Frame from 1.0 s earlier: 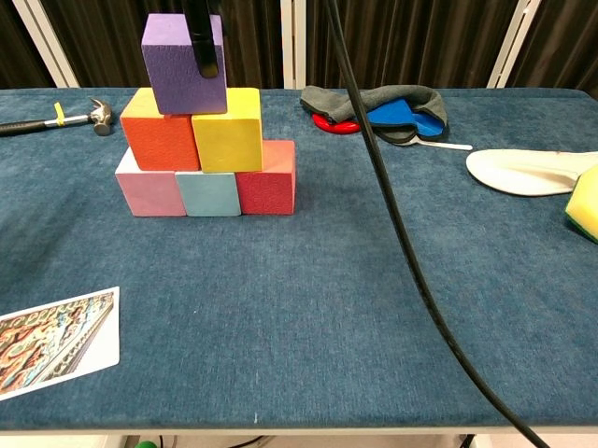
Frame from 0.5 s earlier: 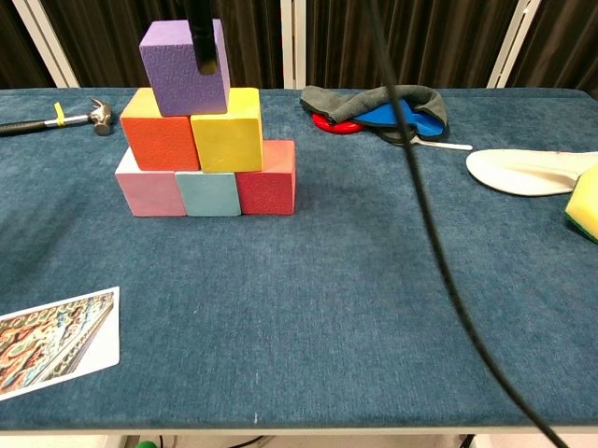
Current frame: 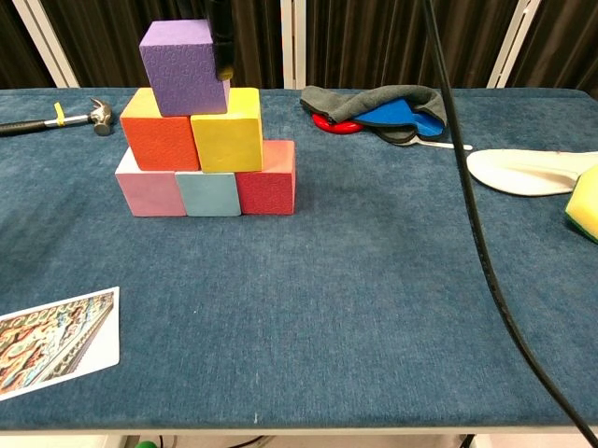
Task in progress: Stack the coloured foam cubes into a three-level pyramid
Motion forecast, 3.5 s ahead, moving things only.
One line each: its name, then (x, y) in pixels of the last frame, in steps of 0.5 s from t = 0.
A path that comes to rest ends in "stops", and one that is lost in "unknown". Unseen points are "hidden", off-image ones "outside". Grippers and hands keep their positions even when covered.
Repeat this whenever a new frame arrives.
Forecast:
robot's right hand: (221, 43) (217, 35) (216, 39) (213, 41) (217, 42) (221, 44) (217, 26) outside

